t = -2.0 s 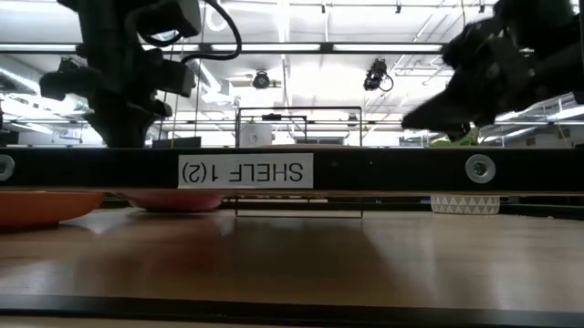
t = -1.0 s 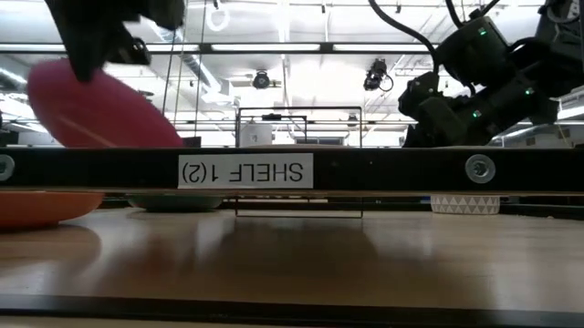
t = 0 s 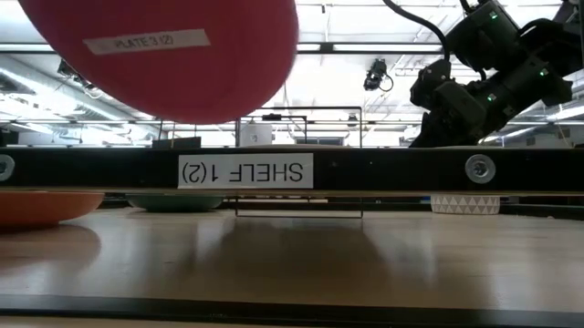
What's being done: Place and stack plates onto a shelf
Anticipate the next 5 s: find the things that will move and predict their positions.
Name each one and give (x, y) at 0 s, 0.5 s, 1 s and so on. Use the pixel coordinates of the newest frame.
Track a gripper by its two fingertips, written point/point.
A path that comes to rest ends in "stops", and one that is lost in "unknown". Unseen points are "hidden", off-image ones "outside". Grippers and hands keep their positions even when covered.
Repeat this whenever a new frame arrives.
pink plate: (157, 32) (182, 16) (229, 38) (253, 87) (257, 109) stops
dark green plate: (175, 199) (175, 199) (175, 199) (175, 199) (175, 199) (175, 199) (175, 199) (175, 199) (172, 197) (172, 166) (220, 63)
black-framed shelf: (297, 171) (285, 168) stops
robot's left gripper: outside outside (46, 44)/(42, 44) (104, 61)/(86, 59) (116, 88)/(72, 80) (131, 102)/(114, 99) (179, 158)/(177, 159) (177, 182)/(176, 183) (171, 204)/(169, 208) (143, 165)/(143, 165) (210, 27)/(210, 27)
robot's right gripper: (392, 170)/(393, 173) (396, 165)/(396, 169) (394, 160)/(394, 164) (398, 158)/(397, 162) (398, 157)/(397, 162) (399, 155)/(397, 160) (397, 152)/(396, 157) stops

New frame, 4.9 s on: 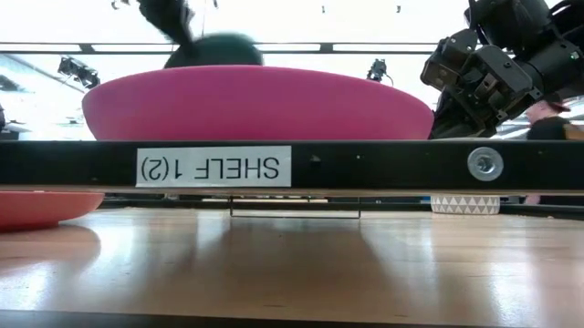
dark green plate: (213, 77) (251, 9) (240, 37) (259, 57) (263, 80) stops
orange plate: (26, 207) (26, 207) (26, 207) (26, 207) (26, 207) (26, 207) (26, 207) (44, 200) (84, 120) (182, 17) (224, 32)
robot's left gripper: (199, 57)/(199, 57) outside (111, 43)/(109, 43) (127, 42)/(101, 43) (81, 78)/(34, 72) (39, 174)/(21, 175) (59, 181)/(53, 182) (26, 213)/(19, 217) (77, 119)/(77, 119) outside (78, 22)/(76, 22)

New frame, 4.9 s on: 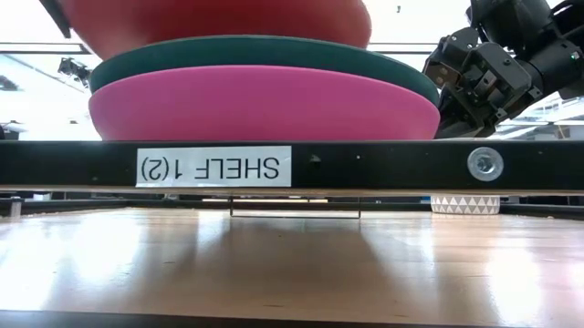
orange plate: (214, 26) (260, 60) stops
blue-grey plate: hidden hidden hidden hidden hidden hidden hidden (50, 34) (188, 5) (217, 26) (264, 43)
robot's left gripper: (68, 30)/(66, 31) outside (45, 51)/outside outside outside outside outside (64, 44)/(64, 44) (210, 61)/(210, 61) (222, 111)/(223, 107) (178, 114)/(171, 97)

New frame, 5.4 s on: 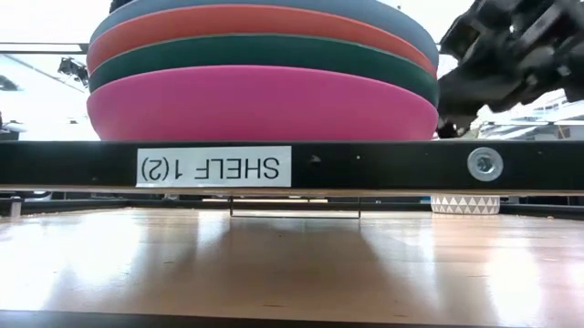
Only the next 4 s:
robot's left gripper: (197, 75)/(188, 64) (170, 69)/(163, 63) (147, 98)/(139, 93) (137, 92)/(131, 89) stops
robot's right gripper: (415, 103)/(409, 112) (476, 33)/(462, 47) (458, 53)/(450, 64) (449, 73)/(444, 81) stops

